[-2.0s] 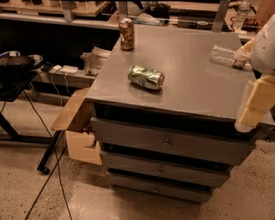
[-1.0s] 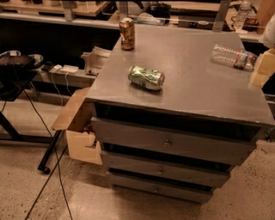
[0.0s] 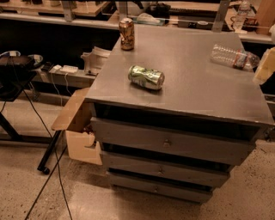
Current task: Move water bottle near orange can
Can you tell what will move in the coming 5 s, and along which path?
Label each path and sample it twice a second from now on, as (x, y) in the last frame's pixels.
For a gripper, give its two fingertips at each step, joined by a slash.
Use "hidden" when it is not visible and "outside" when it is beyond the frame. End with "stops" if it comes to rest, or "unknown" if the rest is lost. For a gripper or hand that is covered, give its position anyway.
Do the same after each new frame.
robot gripper with yellow fingers: (257, 82)/(271, 31) (248, 75)/(263, 29) (240, 68)/(255, 27) (238, 62)/(250, 32) (236, 64)/(247, 44) (235, 67)/(245, 48) (235, 70)/(243, 50) (235, 71)/(242, 52) (235, 70)/(241, 52) (234, 68)/(241, 52) (232, 64)/(239, 47)

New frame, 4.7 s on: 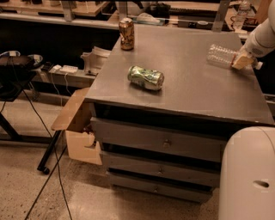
clear plastic water bottle: (233, 58) (232, 51) (232, 42) (231, 41) (226, 34) (214, 22) (201, 15) (189, 12) (179, 10) (168, 8) (156, 4)
robot gripper with yellow fingers: (233, 67)/(240, 52) (233, 61)/(239, 44) (233, 53)/(238, 34) (232, 52)/(237, 33) (228, 47)/(234, 27) (218, 36)/(225, 15) (204, 29)/(212, 7) (192, 26)/(199, 4) (182, 23)/(189, 2) (173, 20)/(179, 1) (165, 16)/(169, 0)

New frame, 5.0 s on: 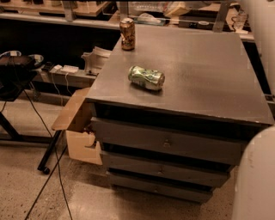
clear plastic water bottle: (156, 4) (157, 11) (157, 21) (155, 28) (151, 34) (147, 40) (145, 44) (144, 45) (143, 43) (142, 45) (144, 48)
robot gripper with yellow fingers: (165, 16)/(169, 0) (165, 21)/(167, 3) (164, 31)/(163, 10) (163, 38)/(161, 17) (159, 43)/(157, 23) (154, 49)/(152, 29) (152, 53)/(150, 33) (150, 54)/(149, 33) (150, 52)/(149, 28) (153, 63)/(150, 14) (155, 63)/(152, 15)

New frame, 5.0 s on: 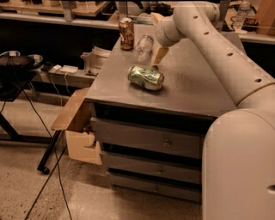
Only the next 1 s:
robot gripper with yellow fingers: (155, 63)/(152, 15) (164, 50)/(165, 16) (171, 36)/(174, 25)

